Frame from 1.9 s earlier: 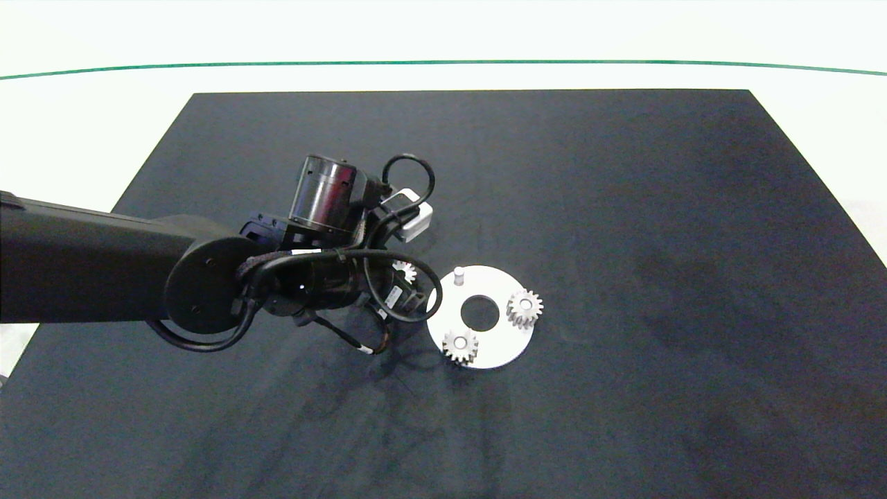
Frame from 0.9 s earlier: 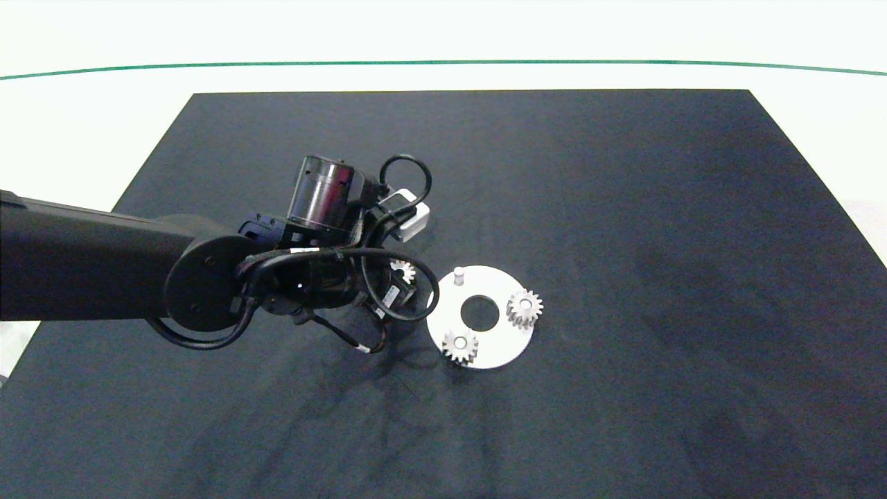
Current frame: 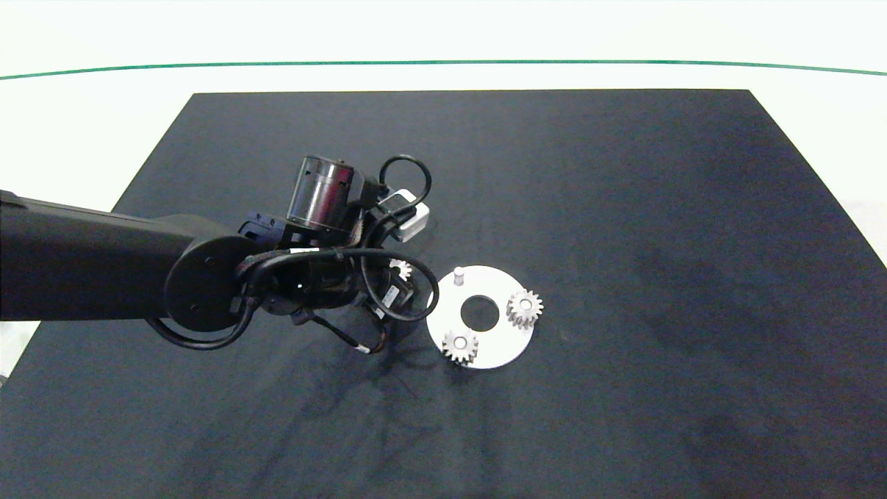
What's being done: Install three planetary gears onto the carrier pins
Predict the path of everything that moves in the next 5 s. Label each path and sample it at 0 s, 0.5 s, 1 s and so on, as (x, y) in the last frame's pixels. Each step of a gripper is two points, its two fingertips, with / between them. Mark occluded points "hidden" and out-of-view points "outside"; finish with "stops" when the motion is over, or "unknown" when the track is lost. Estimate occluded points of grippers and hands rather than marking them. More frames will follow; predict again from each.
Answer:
robot's left gripper: (390, 271)/(403, 285) (394, 274)/(400, 280) (398, 276)/(398, 276) (398, 269)/(398, 269) (396, 264)/(396, 264) (369, 241)/(418, 290) (370, 246)/(419, 295) (379, 254)/(423, 299) (384, 258)/(421, 296) (387, 261)/(417, 292) (391, 265)/(414, 288)

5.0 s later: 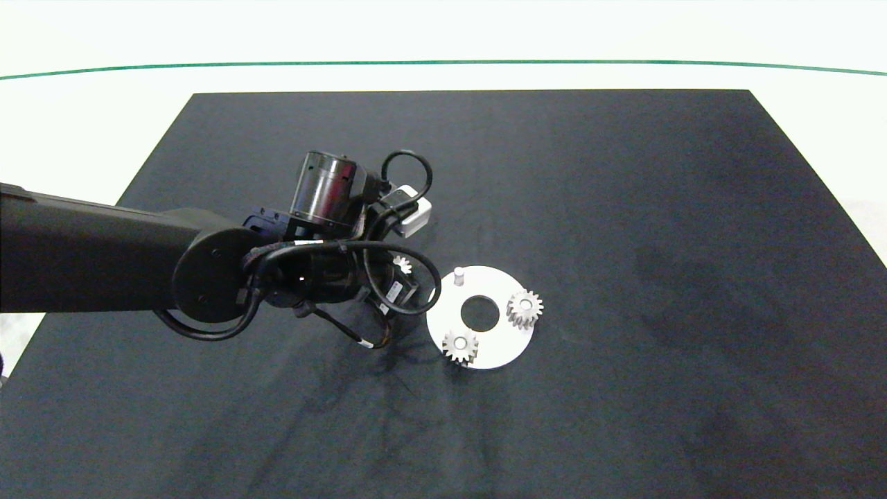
robot's left gripper: (391, 265)/(414, 288) (393, 269)/(408, 284) (396, 272)/(404, 281) (399, 276)/(403, 280) (404, 270)/(408, 274) (382, 246)/(430, 295) (378, 241)/(427, 290) (372, 248)/(421, 295) (374, 256)/(421, 303) (379, 255)/(424, 300) (384, 260)/(422, 298)

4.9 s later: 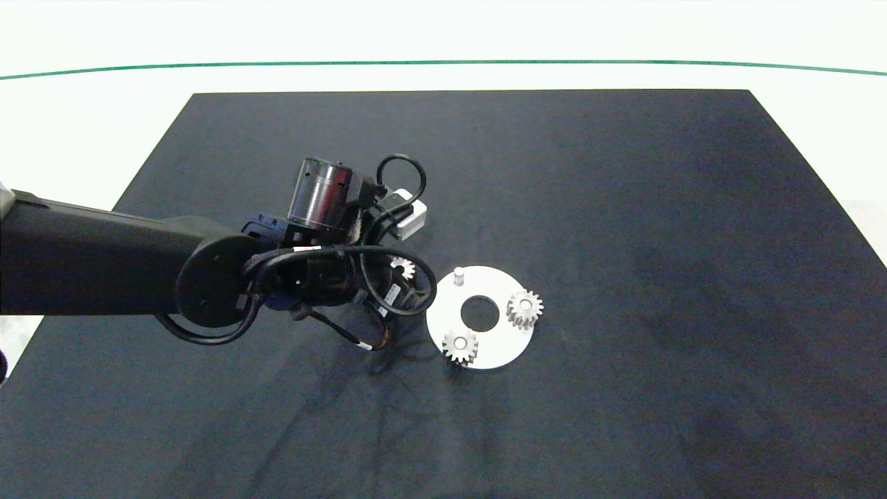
small silver planetary gear: (399, 269) (399, 269) (399, 269) (399, 269) (399, 269) (399, 270) (399, 271) (401, 265) (404, 255) (423, 256) (442, 262)
robot's left gripper: (383, 260)/(422, 299) (386, 263)/(417, 294) (389, 266)/(413, 290) (393, 268)/(411, 285) (397, 274)/(407, 284) (399, 279)/(403, 283) (400, 286)/(401, 286) (401, 279)/(402, 279) (403, 261)/(403, 262) (426, 264)/(426, 264) (449, 270)/(449, 271)

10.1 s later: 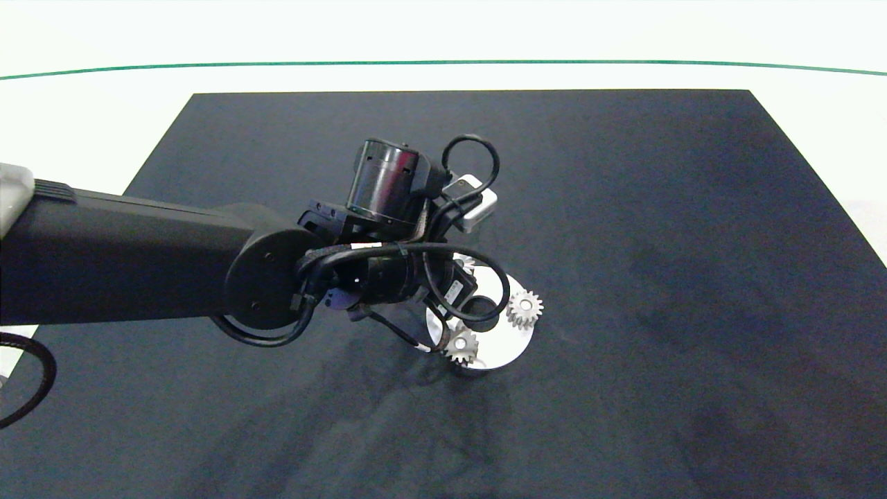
robot's left gripper: (461, 272)/(461, 272) (461, 273)/(462, 273) (462, 273)/(462, 273) (464, 272)/(465, 273) (465, 274)/(465, 274) (464, 272)/(464, 272) (461, 271)/(461, 272) (461, 275)/(461, 276) (438, 251)/(488, 304) (428, 245)/(479, 297) (260, 198)/(328, 243)

